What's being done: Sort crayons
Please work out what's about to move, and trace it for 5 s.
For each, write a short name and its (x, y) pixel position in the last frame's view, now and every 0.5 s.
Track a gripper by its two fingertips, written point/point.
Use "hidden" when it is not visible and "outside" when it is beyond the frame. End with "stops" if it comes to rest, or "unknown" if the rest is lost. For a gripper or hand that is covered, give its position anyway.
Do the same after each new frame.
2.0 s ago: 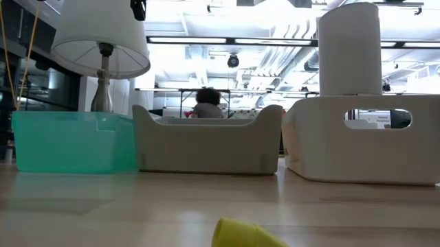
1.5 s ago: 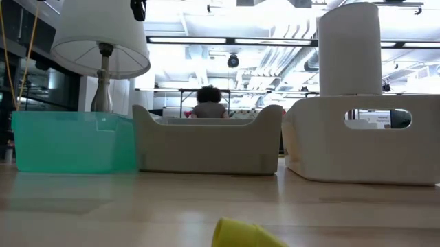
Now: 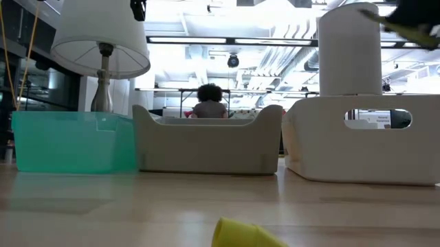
yellow crayon: (400, 29) hidden hidden (279, 60) (338, 106) hidden hidden hidden hidden hidden hidden
robot's right gripper: (377, 29)/(377, 29) outside outside (253, 30)/(253, 30) (324, 114)/(324, 114) (324, 117)/(327, 119) (303, 58)/(317, 80) outside outside outside/(246, 12) (242, 2)/(246, 21)

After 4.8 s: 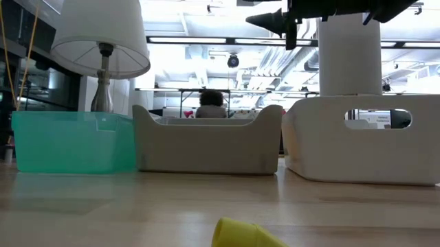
gray crayon: hidden hidden hidden hidden hidden hidden (127, 5) (183, 2) (201, 5) (209, 43) hidden
robot's left gripper: outside outside outside outside outside outside outside outside outside (213, 41)/(213, 41) (216, 119)/(216, 119)
robot's right gripper: outside/(246, 18) (242, 9)/(246, 28) (242, 12)/(246, 31) (242, 14)/(246, 32) (242, 15)/(246, 33) (242, 15)/(246, 33) (242, 14)/(246, 33) outside stops

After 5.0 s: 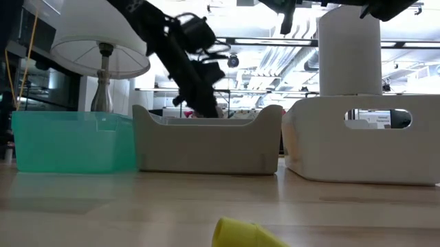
robot's left gripper: (216, 119)/(216, 119) (217, 104)/(223, 100) outside outside outside outside stops
robot's right gripper: outside outside outside outside outside outside outside outside outside outside (295, 12)/(295, 12)

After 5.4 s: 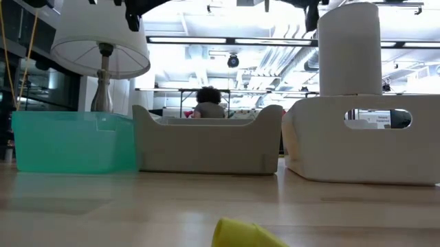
yellow crayon: (267, 1) (282, 24) (297, 47) (309, 66) hidden hidden hidden hidden hidden hidden hidden
robot's left gripper: outside (176, 1)/outside (176, 5)/outside (174, 16)/(174, 3) (174, 16)/(174, 4) (174, 17)/(174, 4) (174, 18)/(174, 6) (174, 17)/(175, 4) outside outside outside
robot's right gripper: outside outside (255, 2)/(255, 2) (316, 77)/(316, 77) (332, 105)/(332, 105) (326, 138)/(326, 138) (322, 139)/(331, 143) (298, 64)/(312, 80) outside outside outside

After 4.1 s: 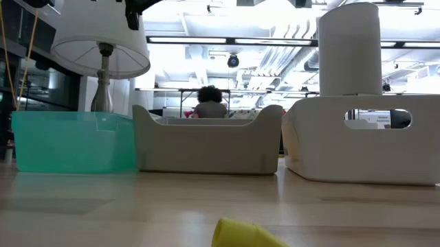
robot's right gripper: outside outside outside outside outside/(256, 5) outside/(256, 6) outside/(257, 6) outside/(257, 6) outside/(257, 8) stops

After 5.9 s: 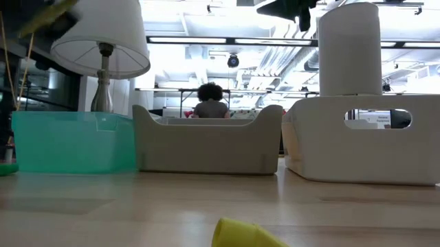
yellow crayon: (48, 15) hidden hidden hidden hidden hidden (287, 10) (317, 63) (352, 126) hidden hidden
robot's left gripper: (49, 26)/(49, 26) outside outside outside outside (219, 8)/(220, 1) (157, 18)/(158, 8) (150, 32)/(151, 22) stops
robot's right gripper: outside/(257, 11) outside/(256, 2) outside outside outside outside outside (309, 71)/(309, 71) (328, 136)/(328, 136) (321, 158)/(322, 158) (325, 169)/(326, 169)

